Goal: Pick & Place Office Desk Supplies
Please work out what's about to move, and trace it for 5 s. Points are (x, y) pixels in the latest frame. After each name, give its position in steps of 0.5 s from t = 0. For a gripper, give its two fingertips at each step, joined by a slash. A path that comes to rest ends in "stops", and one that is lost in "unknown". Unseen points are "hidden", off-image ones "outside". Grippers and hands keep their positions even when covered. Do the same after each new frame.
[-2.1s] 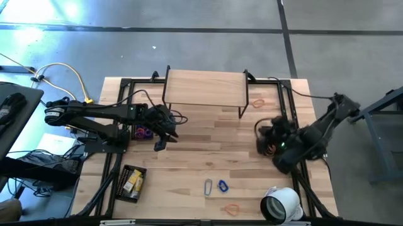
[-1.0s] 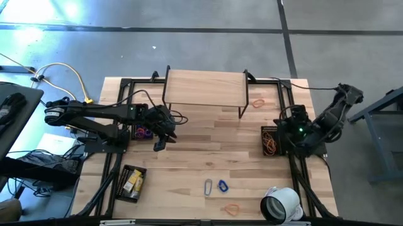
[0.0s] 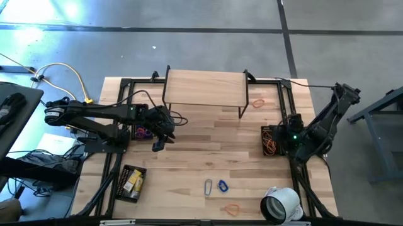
robot's left gripper: (175, 138)/(174, 143) (175, 138)/(174, 143) (175, 139)/(174, 143) (174, 139)/(173, 143) (176, 133)/(175, 138) (178, 124)/(177, 128) stops
robot's right gripper: (269, 125)/(269, 125) (258, 130)/(258, 130) (243, 125)/(243, 125) (255, 109)/(255, 109) (265, 96)/(265, 96) (268, 92)/(268, 92) (260, 97)/(266, 96) (265, 96)/(270, 92) (265, 97)/(268, 92) (258, 105)/(260, 100) (266, 117)/(268, 111)

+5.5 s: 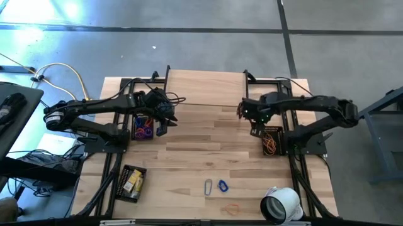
robot's right gripper: (256, 125)/(258, 119) (254, 124)/(256, 118) (257, 124)/(261, 120) (260, 116)/(264, 112) (258, 115)/(263, 112) (259, 109)/(265, 108) (261, 105)/(267, 105) (262, 103)/(268, 104) stops

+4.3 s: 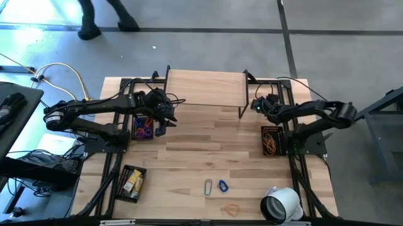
robot's left gripper: (177, 122)/(176, 126) (177, 122)/(176, 126) (177, 122)/(176, 126) (177, 122)/(177, 126) (177, 122)/(177, 126) (177, 122)/(177, 127) (179, 125)/(179, 128) (182, 128)/(181, 132) (184, 134)/(183, 139) (190, 144)/(189, 148) (192, 146)/(191, 150)
robot's right gripper: (263, 102)/(269, 103) (262, 102)/(268, 103) (265, 103)/(266, 103) (265, 103)/(265, 103) (260, 102)/(260, 102) (265, 95)/(265, 95) (259, 93)/(259, 93) (274, 105)/(274, 105) (277, 136)/(277, 136) (281, 143)/(281, 143) (280, 141)/(281, 140)

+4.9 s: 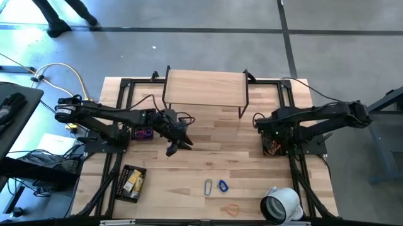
robot's left gripper: (193, 145)/(192, 149) (191, 150)/(190, 154) (189, 160)/(188, 164) (184, 173)/(183, 178) (184, 173)/(183, 178) (183, 173)/(182, 178) (184, 171)/(183, 176) (187, 168)/(186, 173) stops
robot's right gripper: (280, 140)/(281, 140) (278, 134)/(283, 130) (243, 134)/(246, 129) (236, 178)/(235, 170) (225, 175)/(225, 169) (222, 180)/(223, 174) (223, 184)/(223, 174) (224, 184)/(224, 175) (222, 186)/(223, 177) (222, 184)/(223, 176) (225, 178)/(225, 177)

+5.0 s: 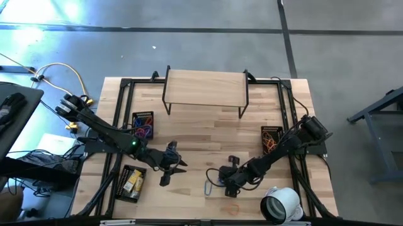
blue carabiner: (222, 182) hidden (212, 168) (203, 164) (202, 163) (201, 161) (201, 161) (201, 160) (201, 158) (201, 155) (202, 154)
robot's left gripper: (187, 167)/(187, 172) (189, 166)/(188, 171) (197, 168)/(196, 173) (202, 164)/(202, 169) (201, 162)/(201, 170) (204, 157)/(204, 165) (203, 155)/(204, 163) (203, 155)/(203, 158) (202, 159)/(202, 159) (198, 157)/(198, 162) (200, 146)/(201, 153)
robot's right gripper: (225, 178)/(225, 177) (219, 173)/(219, 173) (210, 166)/(210, 166) (203, 165)/(203, 165) (203, 162)/(203, 162) (201, 160)/(201, 160) (202, 160)/(202, 160) (200, 168)/(201, 166) (200, 166)/(201, 161) (203, 174)/(204, 166) (203, 176)/(205, 167)

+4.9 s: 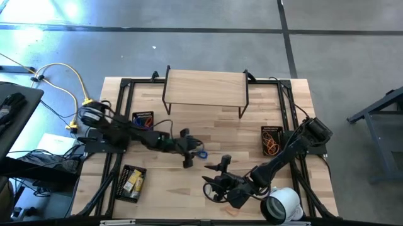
blue carabiner: (201, 154) (202, 152) (202, 152) (195, 153) (168, 140) hidden hidden hidden hidden hidden hidden
robot's left gripper: (200, 147)/(201, 154) (202, 147)/(202, 154) (197, 148)/(197, 152) (196, 151)/(196, 151) (172, 140)/(172, 141) (143, 123)/(143, 124) (139, 121)/(141, 122) (138, 125)/(142, 128) (150, 135)/(154, 138) (168, 149)/(170, 154) (173, 152)/(175, 157)
robot's right gripper: (203, 176)/(205, 167) (204, 176)/(206, 167) (204, 177)/(206, 168) (204, 177)/(206, 168) (205, 178)/(207, 169) (205, 178)/(207, 169) (206, 179)/(208, 170) (206, 179)/(208, 170) (230, 212)/(228, 203) (230, 208)/(227, 199) (229, 207)/(225, 198)

